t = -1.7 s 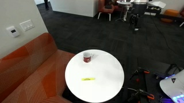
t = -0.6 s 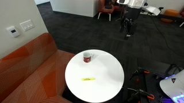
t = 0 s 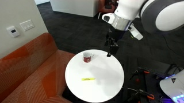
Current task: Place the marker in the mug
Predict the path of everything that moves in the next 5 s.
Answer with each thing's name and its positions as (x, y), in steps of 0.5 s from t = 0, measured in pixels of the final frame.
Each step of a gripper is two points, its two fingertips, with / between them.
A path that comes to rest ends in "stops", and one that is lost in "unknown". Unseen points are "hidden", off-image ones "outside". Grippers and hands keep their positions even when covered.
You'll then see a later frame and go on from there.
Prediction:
gripper: (106, 45)/(108, 55) (98, 54)/(99, 64) (95, 61)/(96, 71) (92, 66)/(93, 75) (91, 69)/(92, 78) (91, 70)/(92, 78) (92, 71)/(93, 79) (89, 73)/(90, 82) (87, 73)/(87, 82) (84, 74)/(85, 81) (83, 76)/(83, 79)

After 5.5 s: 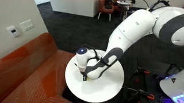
yellow marker: (89, 78) (92, 74) (93, 69) (92, 65) (92, 64) hidden hidden hidden hidden hidden hidden
gripper: (85, 78)/(85, 79) (89, 75)/(89, 77) (89, 69)/(89, 71) (88, 63)/(87, 65) (89, 62)/(88, 64) (90, 51)/(89, 53) (90, 46)/(89, 47) (89, 43)/(87, 43) (90, 39)/(88, 39) (90, 38)/(88, 38) (91, 35)/(89, 35)

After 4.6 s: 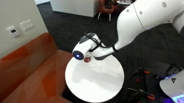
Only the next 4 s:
yellow marker: hidden hidden (91, 44) (91, 47) (90, 50) (89, 51) hidden hidden hidden
gripper: (90, 37)/(88, 37) (91, 36)/(89, 36) (92, 41)/(90, 40) (92, 44)/(90, 44) (91, 46)/(89, 46) (90, 47)/(88, 47) (91, 48)/(86, 48) (91, 46)/(82, 46) (91, 43)/(82, 42)

